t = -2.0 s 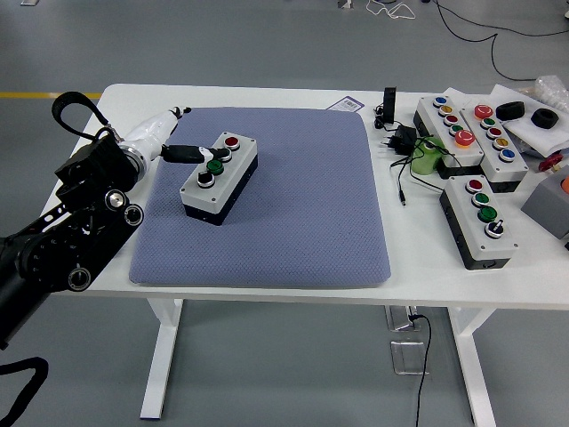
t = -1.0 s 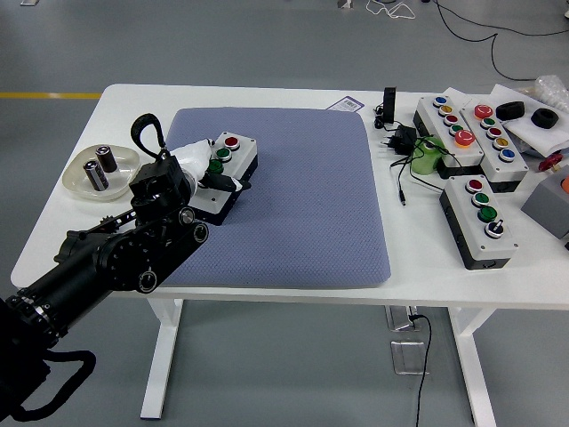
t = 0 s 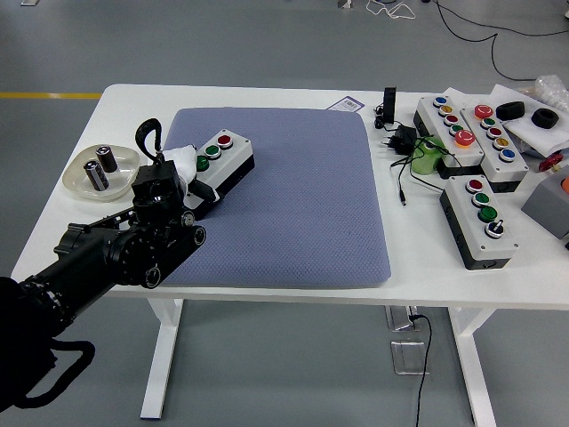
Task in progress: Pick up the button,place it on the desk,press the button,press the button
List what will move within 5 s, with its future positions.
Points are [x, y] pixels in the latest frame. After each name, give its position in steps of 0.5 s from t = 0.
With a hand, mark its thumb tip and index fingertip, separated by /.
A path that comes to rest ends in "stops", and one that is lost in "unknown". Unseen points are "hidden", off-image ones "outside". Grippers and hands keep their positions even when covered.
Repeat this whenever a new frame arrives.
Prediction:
grey push-button control box: [212, 175] [216, 176] [245, 168] [290, 171] [292, 204] [289, 212] [284, 216] [280, 215] stops
white five-fingered robot hand: [220, 197]/[196, 149] [223, 197]/[198, 152] [248, 191]/[226, 143] [280, 198]/[280, 141] [278, 228]/[295, 173] [274, 236]/[292, 181] [269, 239]/[288, 186] [265, 236]/[286, 185] [278, 224]/[289, 164] [281, 207]/[302, 151] [272, 209]/[301, 175]

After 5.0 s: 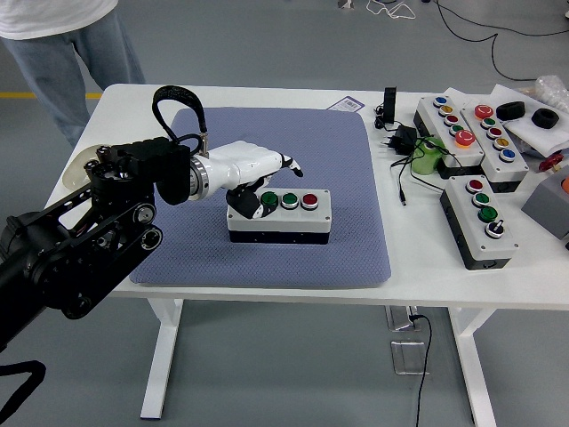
white five-fingered robot hand: [272, 209]/[301, 175] [270, 222]/[296, 193] [263, 226]/[290, 197] [273, 225]/[300, 194] [288, 219]/[314, 189] [287, 229]/[311, 196] [287, 206]/[308, 174] [264, 140]/[271, 97] [176, 101]/[196, 73] [155, 98]/[173, 71] [148, 97]/[166, 71]

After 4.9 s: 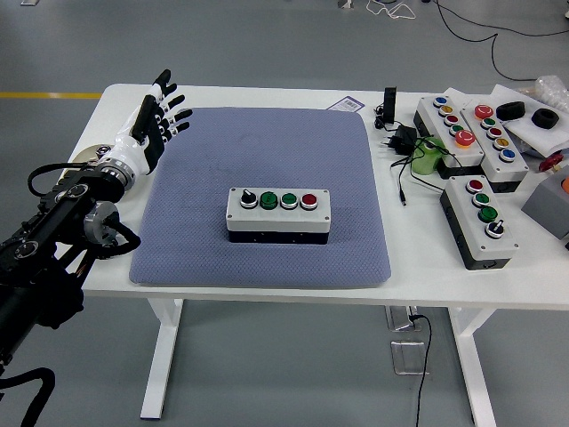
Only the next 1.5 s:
white five-fingered robot hand: [150, 97]/[168, 71] [141, 96]/[158, 72] [126, 93]/[143, 67] [102, 82]/[120, 53]

